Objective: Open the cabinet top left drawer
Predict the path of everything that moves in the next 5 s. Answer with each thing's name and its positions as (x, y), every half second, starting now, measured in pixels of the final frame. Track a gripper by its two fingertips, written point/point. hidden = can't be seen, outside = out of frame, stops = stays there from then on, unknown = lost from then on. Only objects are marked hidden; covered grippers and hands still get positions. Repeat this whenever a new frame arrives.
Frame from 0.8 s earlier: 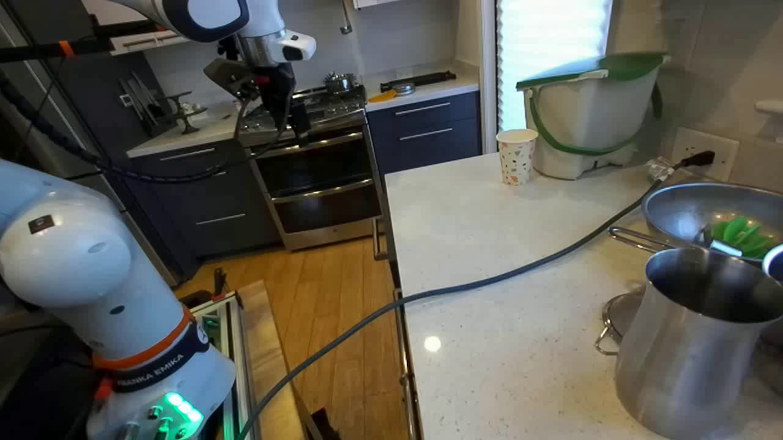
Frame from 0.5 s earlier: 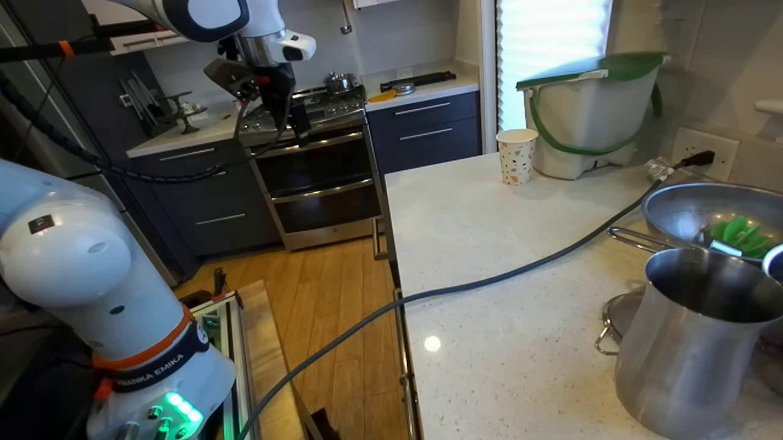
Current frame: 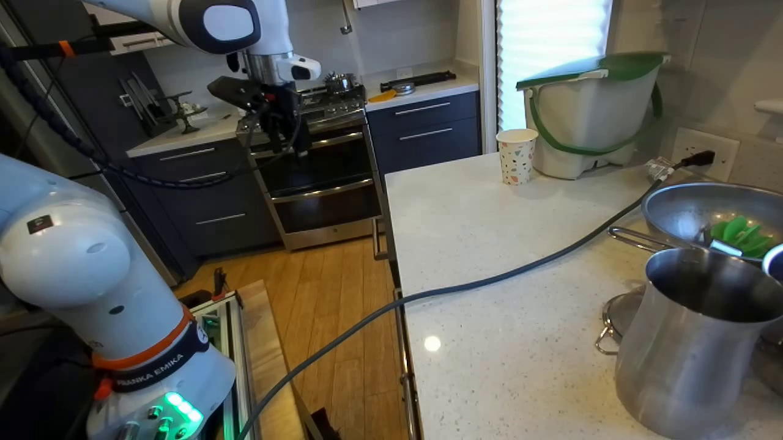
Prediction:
gripper: (303, 165)/(281, 153) (320, 211)/(291, 205) (335, 229)/(302, 231) (349, 226)/(315, 231) (365, 228)/(332, 236) (372, 231)/(340, 239) (375, 236)/(343, 246) (376, 239)/(344, 251) stops

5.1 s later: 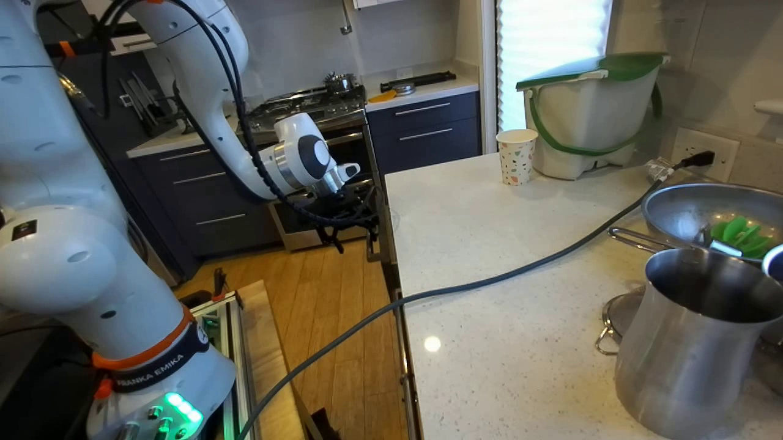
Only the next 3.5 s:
dark-fronted wooden drawer with metal handle: (388, 249) (380, 253) (371, 256) (364, 258) stops
gripper: (375, 240)/(344, 251) (359, 237)/(328, 244) (342, 239)/(310, 244) (328, 240)/(294, 243) (323, 226)/(288, 228) (322, 200)/(285, 203) (333, 183)/(301, 187) (343, 165)/(319, 169)

